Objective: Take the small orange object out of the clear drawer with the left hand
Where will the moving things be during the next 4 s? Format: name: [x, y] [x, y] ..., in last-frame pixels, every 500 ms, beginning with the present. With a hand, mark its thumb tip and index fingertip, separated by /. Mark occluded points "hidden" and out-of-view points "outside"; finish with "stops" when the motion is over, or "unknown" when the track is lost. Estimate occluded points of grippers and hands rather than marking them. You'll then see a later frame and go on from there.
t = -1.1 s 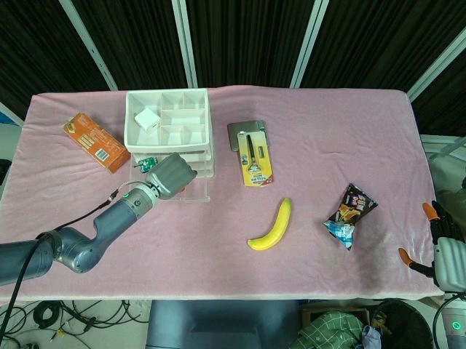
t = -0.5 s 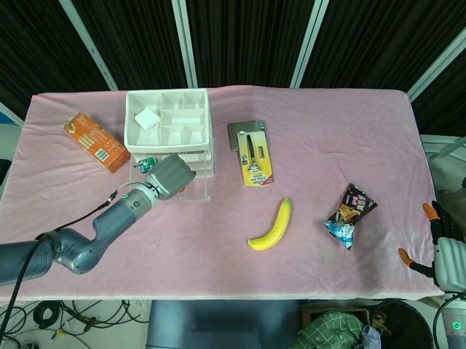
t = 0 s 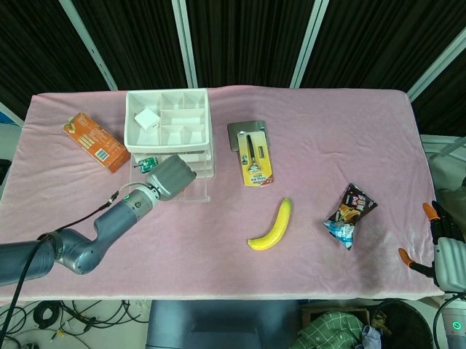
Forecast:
small orange ball: hidden hidden [180, 186] [176, 183] [146, 212] [134, 241] stops
left robot hand: [176, 186]/[186, 183] [176, 187]/[186, 184] [177, 184]/[188, 180] [172, 182]/[187, 172] [143, 210]/[158, 199] [131, 239]/[145, 229] [132, 237]/[145, 227] [127, 236]/[142, 224] [108, 235]/[124, 198]

